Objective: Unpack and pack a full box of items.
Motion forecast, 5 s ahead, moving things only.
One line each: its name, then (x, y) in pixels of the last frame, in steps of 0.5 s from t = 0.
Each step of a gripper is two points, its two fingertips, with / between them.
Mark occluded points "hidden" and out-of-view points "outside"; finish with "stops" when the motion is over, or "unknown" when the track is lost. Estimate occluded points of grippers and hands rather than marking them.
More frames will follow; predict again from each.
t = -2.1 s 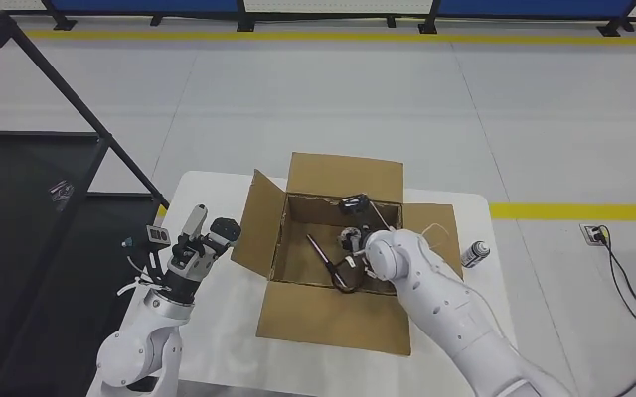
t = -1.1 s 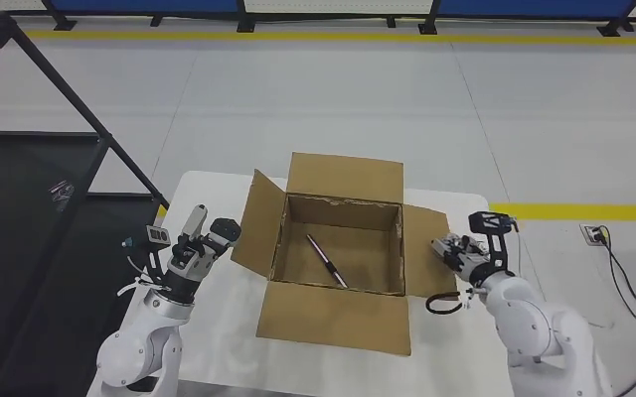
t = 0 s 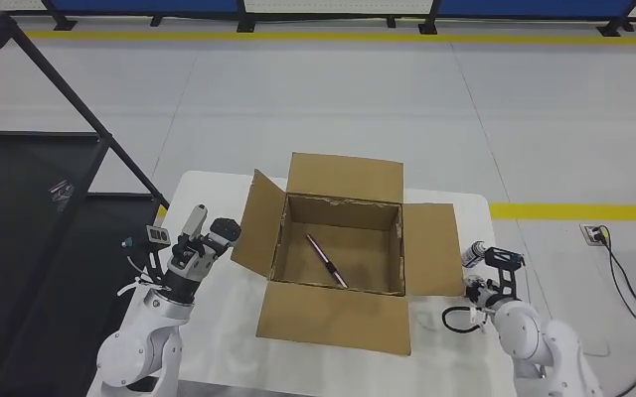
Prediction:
metal rod with black band: (329, 264) (329, 264) (329, 264) (329, 264) (329, 264) (329, 264) (330, 263) (332, 260) (333, 243) (342, 230) (378, 238)
robot's left gripper: (233, 224)/(199, 208) (233, 224)/(199, 208) (233, 224)/(199, 208) (224, 231)/(186, 217) (207, 237)/(161, 225) (209, 235)/(164, 221) (207, 234)/(161, 221) (207, 234)/(161, 221) (212, 233)/(169, 219) (222, 231)/(182, 216) (207, 228)/(167, 214)
robot's right gripper: (462, 281)/(482, 286) (457, 278)/(492, 288) (478, 232)/(532, 255) (325, 257)/(372, 230) (302, 270)/(345, 246) (317, 268)/(335, 259) (322, 270)/(340, 261) (328, 258)/(329, 257) (323, 244)/(324, 243) (335, 224)/(335, 223) (361, 235)/(362, 234)

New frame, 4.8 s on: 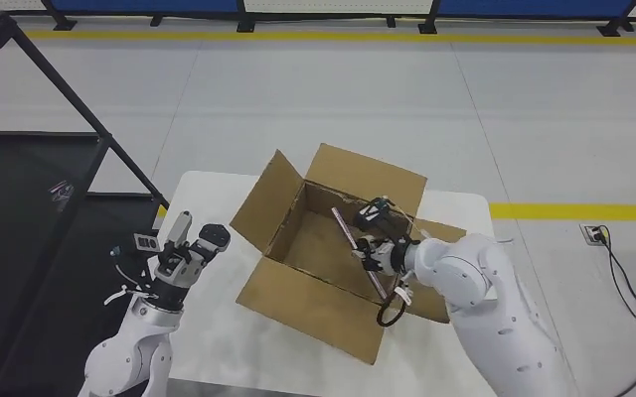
metal rod with black band: (360, 254) (404, 213) (485, 249) (471, 273) (455, 254) (455, 240) (470, 259) (457, 289) (449, 303) stops
robot's left gripper: (223, 229)/(183, 215) (191, 237)/(153, 221) (206, 250)/(188, 230) (216, 246)/(202, 226) (220, 251)/(208, 231) (227, 256)/(217, 236) (239, 256)/(237, 238) (238, 256)/(236, 238) (237, 254)/(235, 236) (235, 253)/(234, 236) (229, 253)/(230, 236)
robot's right gripper: (354, 252)/(355, 251) (398, 212)/(399, 211) (479, 246)/(480, 247) (462, 273)/(463, 274) (445, 254)/(446, 255) (452, 232)/(453, 233) (469, 259)/(470, 260) (454, 287)/(455, 287) (443, 298)/(444, 298) (435, 297)/(455, 299) (440, 272)/(471, 280)

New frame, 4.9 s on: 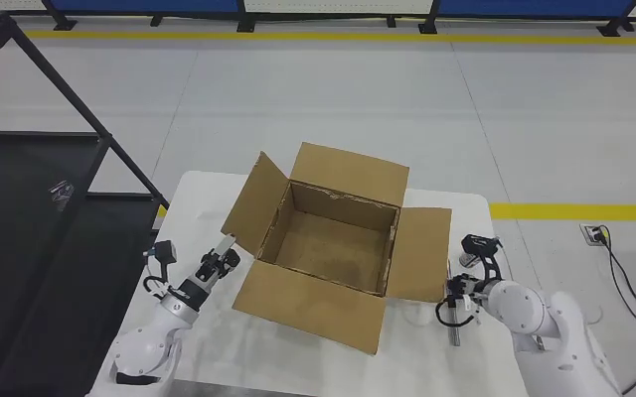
robot's left gripper: (231, 253)/(231, 235) (227, 254)/(228, 238) (226, 255)/(227, 238) (215, 258)/(215, 239) (204, 263)/(204, 239) (228, 264)/(241, 241) (240, 266)/(258, 246) (213, 256)/(222, 232) (207, 238)/(192, 220) stops
robot's right gripper: (437, 279)/(462, 284) (450, 249)/(495, 270) (418, 251)/(452, 259) (400, 232)/(435, 237) (402, 218)/(434, 226) (424, 210)/(453, 213) (429, 211)/(458, 215) (433, 277)/(471, 261) (433, 313)/(474, 288) (421, 337)/(458, 307) (417, 316)/(458, 298)

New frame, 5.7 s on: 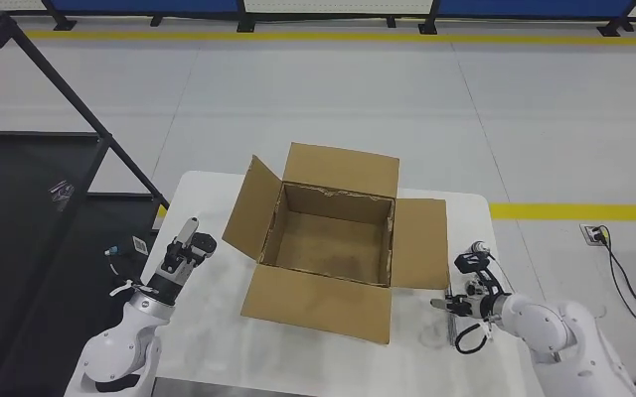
metal rod with black band: (450, 303) (450, 303) (450, 303) (454, 300) (471, 276) (436, 244) (353, 230) (322, 232) (328, 240) (335, 248) (336, 251)
robot's right gripper: (429, 303)/(472, 294) (430, 300)/(459, 296) (436, 299)/(458, 297) (443, 298)/(450, 298) (463, 276)/(464, 276) (444, 242)/(446, 241) (338, 232)/(340, 231) (317, 221)/(318, 219) (321, 232)/(323, 230) (329, 246)/(331, 245) (313, 253)/(338, 234)

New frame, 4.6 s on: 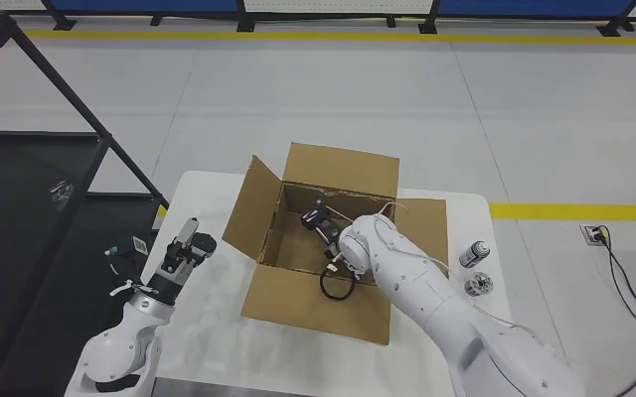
round metal hub: (479, 284) (479, 284) (479, 284) (479, 284) (476, 284) (479, 284) (479, 284) (431, 265) (383, 246) (345, 231) (348, 236)
robot's right gripper: (330, 247)/(331, 246) (308, 250)/(335, 227) (285, 236)/(315, 203) (338, 229)/(394, 200) (461, 276)/(529, 283) (458, 281)/(512, 298) (467, 277)/(493, 287) (500, 234)/(519, 247) (358, 209)/(379, 206) (336, 235)/(354, 230) (328, 239)/(363, 231)

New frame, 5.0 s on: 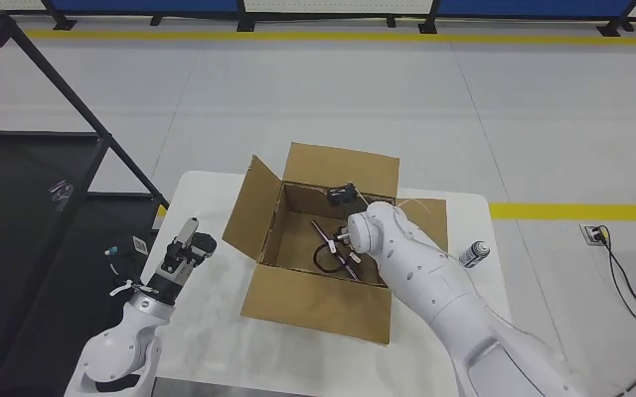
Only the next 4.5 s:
small spray can: (475, 254) (475, 254) (475, 254) (475, 254) (475, 253) (474, 250) (472, 248) (472, 245) (440, 223) (388, 189)
robot's right gripper: (328, 239)/(363, 231) (320, 210)/(366, 201) (441, 225)/(509, 236) (457, 251)/(514, 269) (466, 248)/(491, 256) (463, 242)/(489, 251) (458, 237)/(491, 248) (463, 236)/(487, 244) (478, 209)/(496, 218) (378, 177)/(400, 176)

